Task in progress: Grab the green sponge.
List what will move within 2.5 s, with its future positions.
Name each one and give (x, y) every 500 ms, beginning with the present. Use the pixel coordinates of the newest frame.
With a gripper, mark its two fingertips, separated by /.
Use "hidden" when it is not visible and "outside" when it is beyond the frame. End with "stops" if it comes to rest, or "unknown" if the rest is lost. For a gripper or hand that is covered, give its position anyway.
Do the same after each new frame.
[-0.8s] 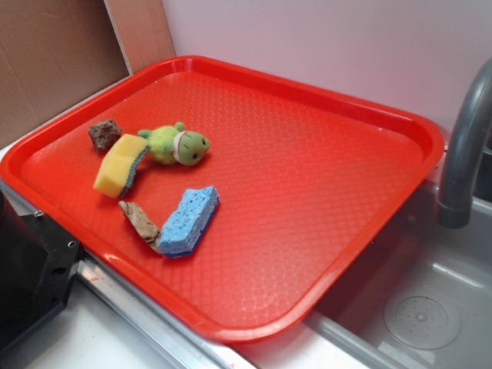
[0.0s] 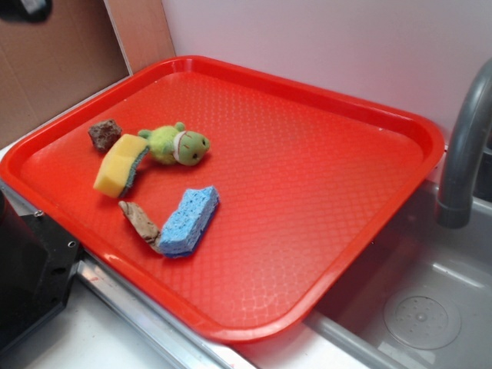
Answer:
yellow sponge with green scouring pad: (121, 165) (121, 165) (118, 166) (111, 169) (85, 135) (72, 79)
robot's right gripper: outside/(32, 15) (20, 108)/(84, 105) (87, 159)/(144, 159) (106, 174)/(140, 174) (92, 138)/(117, 140) (98, 68)/(117, 72)

